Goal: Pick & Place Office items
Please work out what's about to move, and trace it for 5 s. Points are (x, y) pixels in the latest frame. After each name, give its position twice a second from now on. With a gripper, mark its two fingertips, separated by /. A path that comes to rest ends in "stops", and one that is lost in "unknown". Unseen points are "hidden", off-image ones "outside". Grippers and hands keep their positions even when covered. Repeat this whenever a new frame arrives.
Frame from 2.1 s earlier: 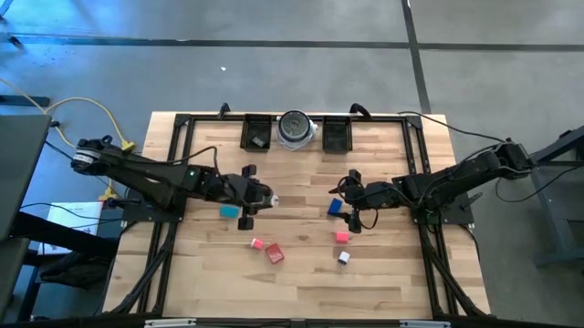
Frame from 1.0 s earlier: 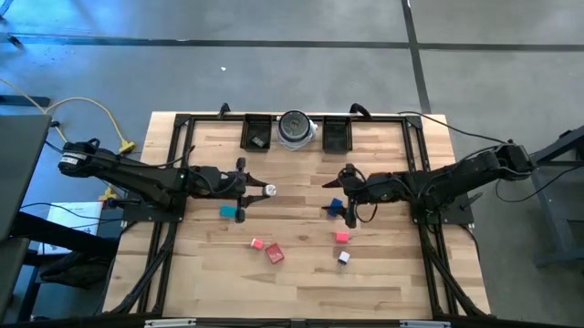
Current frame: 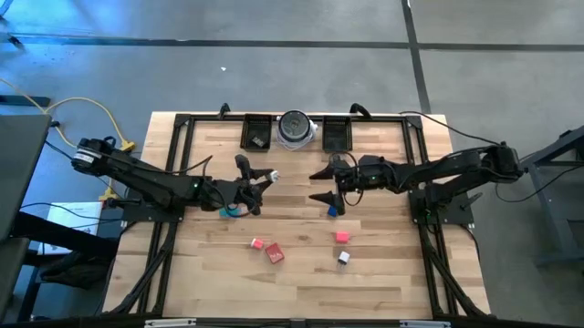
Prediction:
small green and white cylinder: (272, 176) (279, 173) (287, 169) (294, 166) (298, 168) (299, 169) stops
robot's left gripper: (273, 171)/(274, 178) (281, 168)/(281, 174) (287, 167)/(287, 172) (293, 162)/(293, 167) (298, 164)/(298, 169) (299, 165)/(299, 171) (301, 167)/(301, 172) (301, 166)/(301, 172) (302, 167)/(302, 173) (303, 169)/(304, 176) (302, 169)/(304, 178)
robot's right gripper: (309, 195)/(308, 179) (306, 189)/(307, 172) (305, 180)/(308, 164) (305, 179)/(308, 164) (299, 181)/(301, 166) (297, 180)/(299, 164) (297, 178)/(299, 163) (298, 173)/(299, 166) stops

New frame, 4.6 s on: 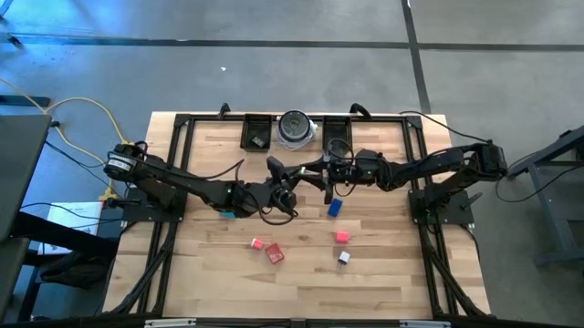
small green and white cylinder: (302, 170) (303, 171) (304, 172) (306, 173) (309, 174) (314, 169) (326, 159) (337, 147) (341, 138) (344, 131) (345, 133)
robot's left gripper: (303, 169)/(304, 177) (301, 169)/(304, 179) (294, 177)/(299, 189) (274, 188)/(278, 204) (255, 176)/(255, 193) (244, 175)/(244, 192) (243, 174)/(244, 190) (243, 176)/(244, 192) (247, 179)/(248, 194) stops
robot's right gripper: (298, 176)/(298, 169) (297, 176)/(298, 169) (298, 179)/(298, 172) (306, 177)/(306, 170) (308, 179)/(309, 172) (312, 175)/(313, 169) (326, 162)/(329, 156) (336, 148)/(339, 143) (340, 142)/(343, 136) (340, 133)/(343, 128) (344, 138)/(346, 133)

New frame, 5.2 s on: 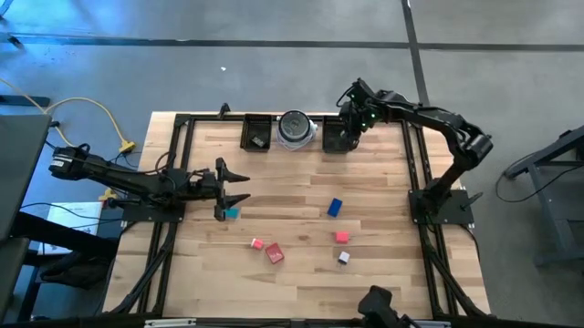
robot's left gripper: (250, 180)/(250, 195) (250, 180)/(250, 195) (251, 182)/(250, 197) (254, 185)/(254, 200) (255, 185)/(255, 200) (255, 185)/(255, 200) (256, 181)/(256, 196) (247, 176)/(248, 190) (242, 184)/(241, 199) (239, 191)/(239, 206) (238, 194)/(238, 209)
robot's right gripper: (343, 136)/(346, 131) (341, 138)/(343, 133) (341, 145)/(343, 140) (342, 148)/(344, 143) (339, 146)/(342, 136) (340, 141)/(344, 129) (323, 126)/(326, 114) (332, 146)/(331, 134) (349, 178)/(346, 167) (350, 197)/(348, 186) (343, 206)/(341, 196)

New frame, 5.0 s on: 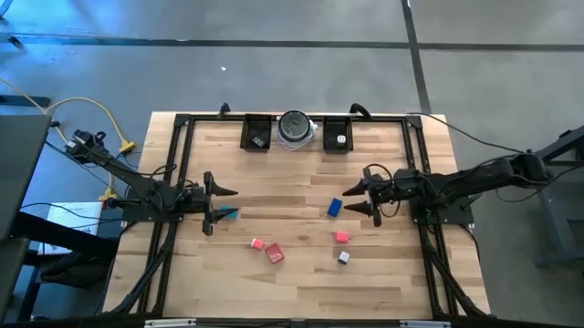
pink cylinder: (342, 237) (342, 237) (342, 237) (342, 237) (341, 237) (340, 237) (341, 238) (342, 238) (342, 239) (343, 239) (347, 224)
robot's right gripper: (343, 206)/(341, 196) (336, 225)/(334, 214) (341, 238)/(340, 227) (343, 244)/(343, 233) (339, 241)/(339, 230) (341, 244)/(341, 233) (342, 244)/(342, 233) (341, 243)/(340, 232) (340, 245)/(340, 234) (340, 243)/(340, 236) (338, 232)/(338, 224)

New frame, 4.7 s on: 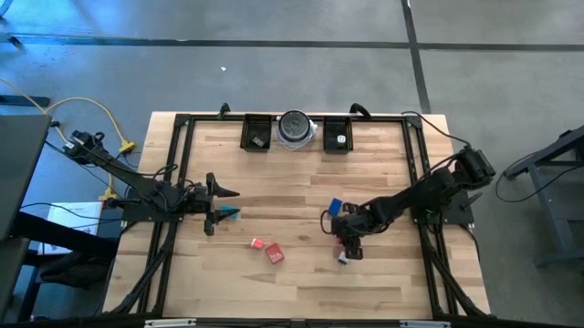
pink cylinder: (343, 239) (350, 215) (357, 191) (357, 194) (339, 204) (325, 203) (319, 199) (312, 194) (306, 190) (301, 188) (300, 186)
robot's left gripper: (239, 196)/(239, 210) (239, 195)/(239, 210) (239, 194)/(239, 209) (238, 193)/(238, 208) (248, 195)/(246, 208) (262, 193)/(259, 205) (278, 195)/(276, 208) (286, 189)/(285, 200) (286, 188)/(286, 198) (289, 186)/(291, 193) (301, 184)/(302, 191)
robot's right gripper: (340, 241)/(340, 234) (338, 222)/(338, 213) (351, 197)/(352, 188) (351, 201)/(351, 192) (333, 209)/(333, 200) (321, 209)/(321, 200) (317, 204)/(317, 196) (312, 201)/(313, 192) (302, 191)/(303, 183) stops

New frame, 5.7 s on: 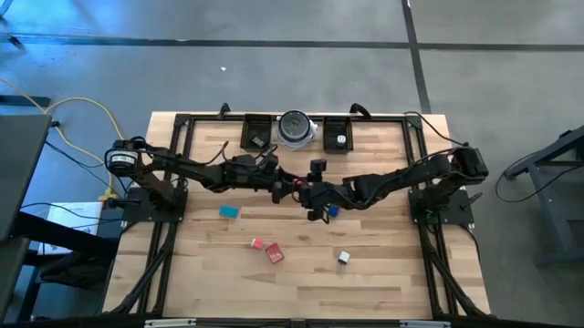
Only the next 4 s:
robot's left gripper: (301, 181)/(304, 188) (301, 182)/(303, 187) (302, 182)/(303, 188) (302, 184)/(303, 190) (301, 182)/(302, 189) (300, 184)/(300, 193) (296, 180)/(297, 191) (299, 181)/(300, 193) (293, 185)/(294, 197)
robot's right gripper: (297, 188)/(297, 179) (295, 187)/(296, 178) (295, 187)/(296, 174) (297, 192)/(299, 175) (309, 191)/(312, 173) (316, 194)/(319, 176) (315, 199)/(316, 181) (319, 198)/(317, 180) (320, 193)/(315, 176)

